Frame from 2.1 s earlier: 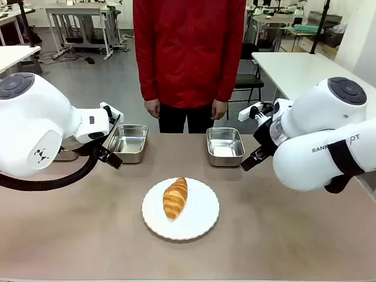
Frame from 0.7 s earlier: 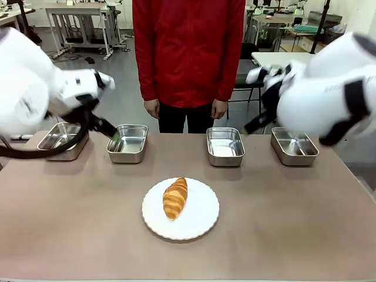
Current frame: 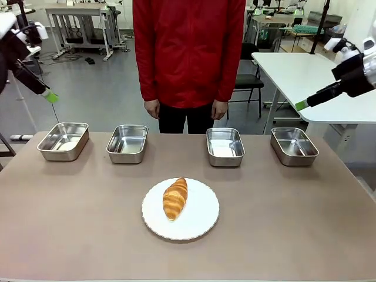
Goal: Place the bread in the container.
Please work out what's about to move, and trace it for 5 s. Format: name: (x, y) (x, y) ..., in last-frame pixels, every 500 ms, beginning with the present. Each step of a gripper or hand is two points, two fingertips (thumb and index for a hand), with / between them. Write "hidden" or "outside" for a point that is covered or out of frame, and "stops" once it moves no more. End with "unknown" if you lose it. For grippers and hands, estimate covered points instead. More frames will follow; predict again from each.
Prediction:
robot's left gripper: (53, 100)/(47, 90) (54, 101)/(47, 90) (14, 82)/(10, 74) outside outside outside stops
robot's right gripper: (309, 101)/(296, 107) (310, 102)/(297, 109) (351, 87)/(340, 95) outside/(367, 96) outside/(371, 92) outside stops

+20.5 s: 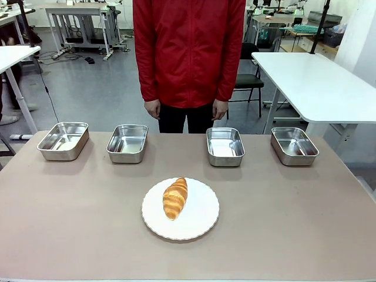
hand of person in dark clothes on the left: (14, 43)/(12, 47) (42, 52)/(39, 55) (98, 48)/(97, 52) outside outside outside (243, 82)/(241, 88) (275, 78)/(277, 83) (284, 78)/(288, 81) stops
hand of person in dark clothes on the right: outside (66, 37)/(65, 41) outside (130, 57)/(130, 61) (169, 55)/(169, 59) (234, 52)/(233, 56) (271, 57)/(275, 58) (277, 58)/(284, 59) stops

